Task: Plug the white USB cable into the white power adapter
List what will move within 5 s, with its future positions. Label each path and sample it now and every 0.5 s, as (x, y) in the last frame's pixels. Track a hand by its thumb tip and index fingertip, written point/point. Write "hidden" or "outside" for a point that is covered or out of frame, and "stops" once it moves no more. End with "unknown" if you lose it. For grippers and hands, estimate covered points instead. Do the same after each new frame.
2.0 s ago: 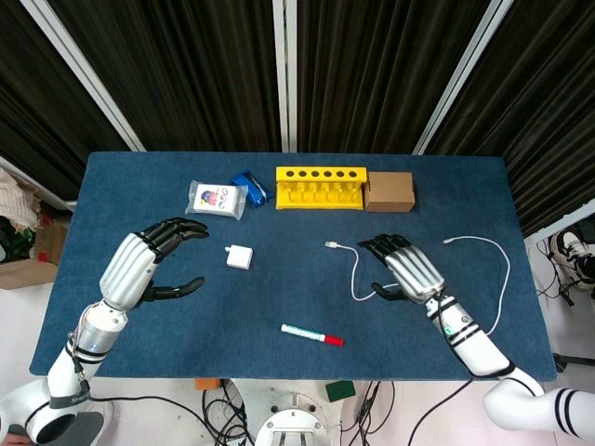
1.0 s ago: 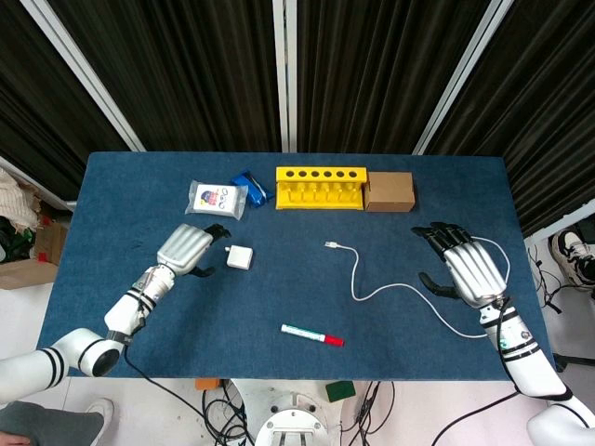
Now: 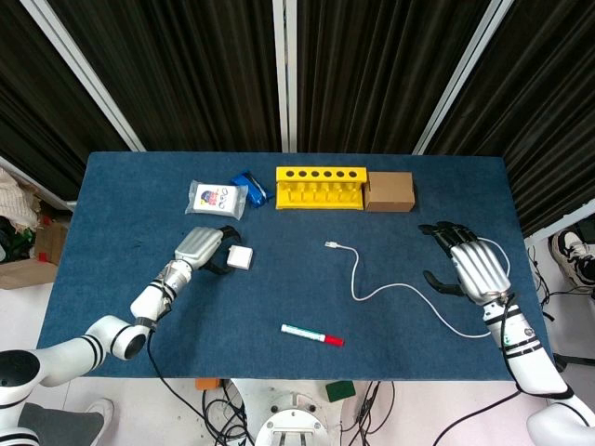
left robot hand: (232, 269)/(240, 241) (233, 270)/(240, 247) (238, 266)/(242, 244) (239, 270)/(243, 245) (239, 273)/(243, 249) (240, 276)/(244, 252) (238, 278)/(242, 254) (236, 278)/(240, 254) (234, 278)/(238, 254) (230, 276)/(234, 252) (231, 272)/(234, 248)
right robot hand: (425, 271)/(419, 227) (430, 272)/(426, 226) (412, 264)/(406, 227) (362, 253)/(356, 220) (335, 247)/(332, 218) (335, 248)/(334, 226) (331, 248)/(329, 230) (331, 248)/(329, 232) (329, 247)/(328, 232) (321, 246)/(320, 230) (311, 252)/(308, 234)

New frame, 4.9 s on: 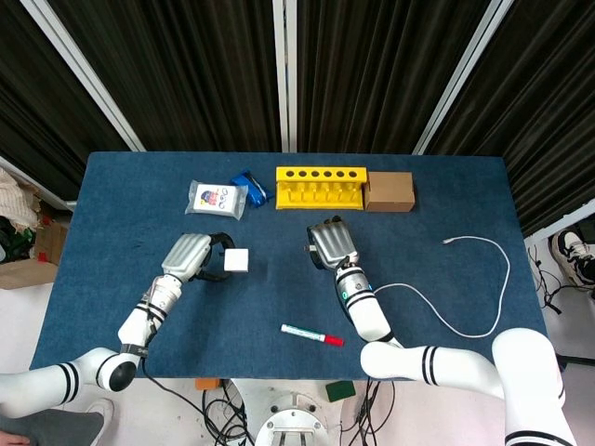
white power adapter: (236, 260) (243, 256) (256, 252) (259, 247) stops
white USB cable: (419, 293) (418, 292) (416, 292) (415, 291) (412, 290) (410, 290) (409, 290) (408, 289) stops
left robot hand: (230, 273)/(233, 249) (237, 269)/(240, 245) (251, 266)/(253, 241) (254, 261)/(257, 236) (255, 261)/(258, 236) (258, 262)/(261, 237) (258, 262)/(261, 237) (259, 262)/(262, 237) (260, 264)/(262, 238) (255, 262)/(258, 236) (255, 262)/(258, 236)
right robot hand: (312, 252)/(310, 234) (305, 253)/(302, 235) (298, 254)/(294, 237) (293, 254)/(289, 235) (287, 253)/(284, 234) (284, 253)/(280, 233) (282, 253)/(278, 233) (281, 253)/(277, 232) (280, 253)/(275, 232) (285, 252)/(276, 222) (286, 252)/(280, 230)

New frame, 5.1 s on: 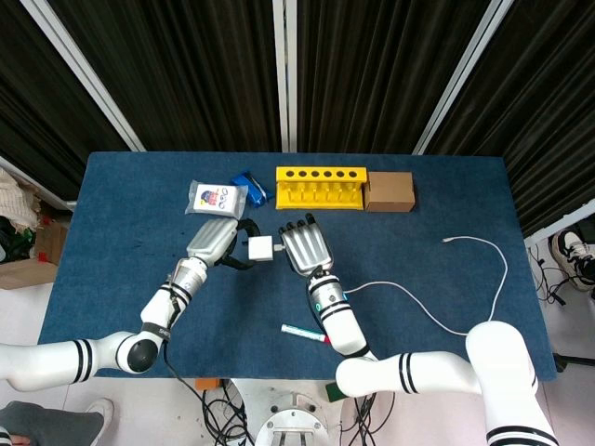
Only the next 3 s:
white power adapter: (260, 248) (262, 249) (261, 250) (258, 249) (245, 246) (239, 249) (239, 249)
white USB cable: (404, 289) (404, 289) (404, 289) (402, 289) (396, 288) stops
left robot hand: (255, 262)/(258, 236) (256, 263)/(260, 238) (255, 264)/(261, 238) (253, 263)/(258, 237) (241, 260)/(244, 234) (228, 263)/(239, 228) (127, 251)/(129, 213)
right robot hand: (286, 252)/(281, 231) (286, 253)/(280, 232) (282, 253)/(278, 233) (286, 258)/(275, 221) (306, 268)/(291, 213) (342, 267)/(333, 207) (422, 254)/(427, 196)

